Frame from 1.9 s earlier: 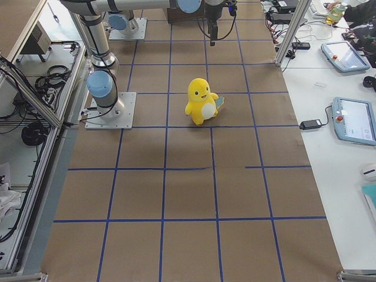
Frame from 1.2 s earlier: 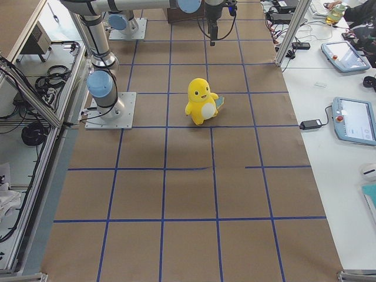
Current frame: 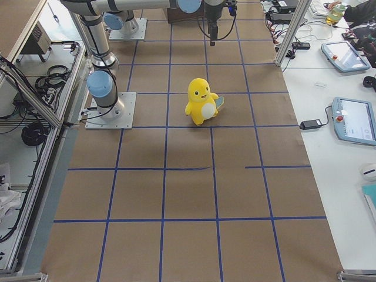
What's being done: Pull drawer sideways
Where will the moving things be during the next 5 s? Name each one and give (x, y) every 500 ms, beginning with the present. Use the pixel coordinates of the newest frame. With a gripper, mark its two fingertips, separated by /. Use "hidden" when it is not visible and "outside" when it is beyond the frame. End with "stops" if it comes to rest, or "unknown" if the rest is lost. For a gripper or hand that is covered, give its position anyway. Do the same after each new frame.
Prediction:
robot's left gripper: outside/(199, 10) outside/(194, 13) outside/(192, 12) outside/(191, 9) outside/(190, 8) outside/(188, 7) outside/(188, 5) outside/(187, 3) stops

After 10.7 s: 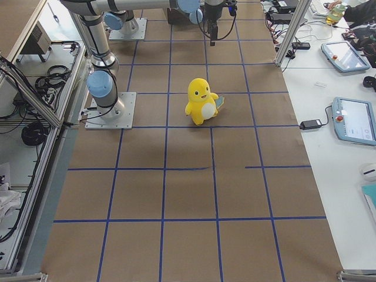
robot's left gripper: (193, 2)/(192, 5) (193, 3)/(192, 6) (193, 4)/(193, 7) (193, 4)/(193, 7) (194, 4)/(193, 8) (194, 4)/(193, 8) (195, 1)/(193, 12) (199, 1)/(196, 15) (198, 1)/(196, 15) outside/(195, 4) outside

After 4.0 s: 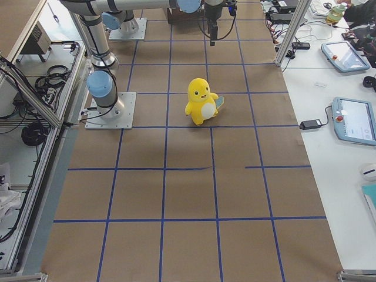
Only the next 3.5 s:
robot's left gripper: (198, 1)/(196, 15) outside/(195, 4) outside stops

